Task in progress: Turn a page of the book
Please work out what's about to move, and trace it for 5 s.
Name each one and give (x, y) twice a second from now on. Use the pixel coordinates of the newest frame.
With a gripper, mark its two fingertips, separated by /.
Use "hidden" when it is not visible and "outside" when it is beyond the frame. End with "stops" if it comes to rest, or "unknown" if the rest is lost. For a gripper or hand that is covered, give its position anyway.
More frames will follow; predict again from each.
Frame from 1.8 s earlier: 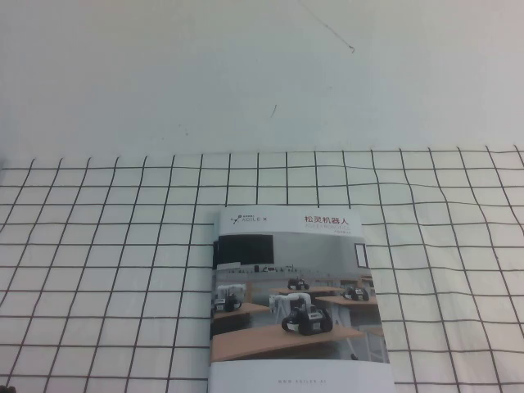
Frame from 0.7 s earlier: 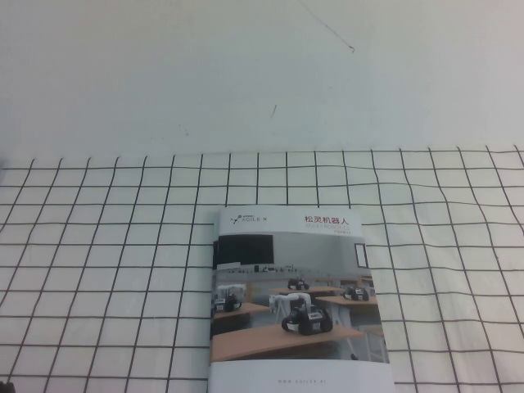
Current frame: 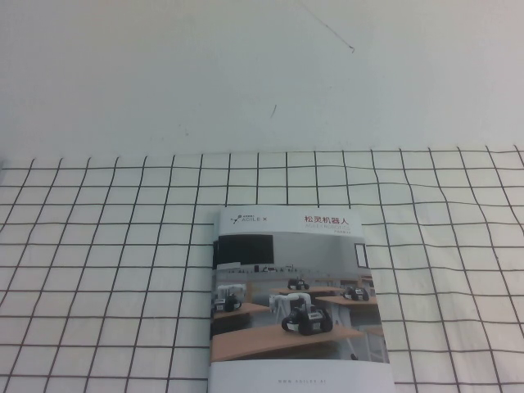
robot catalogue book: (298, 305) (298, 305) (298, 305) (298, 305) (298, 305) (298, 306) (298, 305) (299, 303) (298, 296) (297, 288) (296, 287)
robot's left gripper: outside outside (49, 286)/(50, 286) (174, 242)/(174, 242) (226, 288)/(226, 288) (224, 303)/(224, 303) (227, 304)/(227, 304) (227, 304)/(227, 304) (227, 304)/(227, 304) (227, 304)/(227, 304) (224, 280)/(224, 280)
robot's right gripper: outside outside outside outside (431, 312)/(431, 312) (373, 287)/(391, 278) (355, 301)/(381, 295) (346, 297)/(371, 294) (336, 279)/(360, 278) (320, 267)/(341, 269) (314, 258)/(334, 261)

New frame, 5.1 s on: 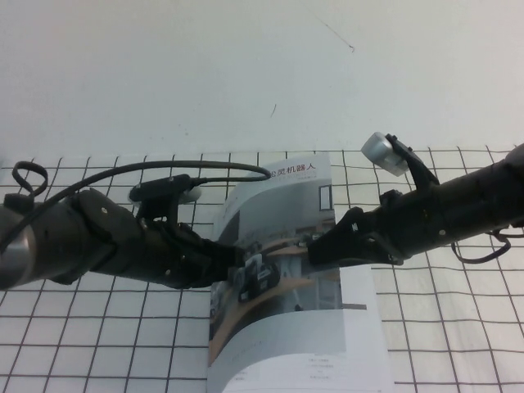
robot catalogue book: (296, 287) (292, 286) (290, 291) (288, 291) (287, 291) (287, 291) (282, 290) (273, 295) (258, 274) (239, 264) (233, 276)
robot's left gripper: (225, 271)/(225, 271) (214, 198)/(214, 198) (172, 204)/(172, 204) (208, 353)/(208, 353) (207, 334)/(207, 334) (208, 368)/(208, 368) (236, 347)/(236, 347) (220, 303)/(220, 303) (184, 255)/(184, 255) (188, 283)/(188, 283) (154, 295)/(154, 295)
robot's right gripper: (313, 255)/(333, 258) (286, 244)/(304, 248) (241, 221)/(257, 223) (231, 227)/(248, 228) (231, 227)/(249, 227) (232, 226)/(249, 226) (231, 227)/(248, 227) (222, 225)/(234, 225) (251, 262)/(253, 261) (270, 330)/(270, 330) (328, 362)/(328, 362)

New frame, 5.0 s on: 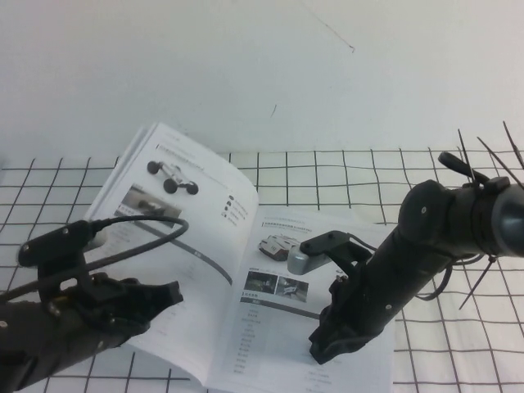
robot catalogue book: (233, 276) (244, 295) stops
robot's left gripper: (154, 295)/(154, 295) (166, 355)/(166, 355) (173, 310)/(173, 310) (121, 232)/(121, 232) (44, 349)/(44, 349) (59, 386)/(60, 387) (73, 388)/(74, 388) outside outside stops
robot's right gripper: (328, 362)/(328, 362) (349, 336)/(349, 336) (382, 254)/(382, 254) (520, 219)/(520, 219) outside outside stops

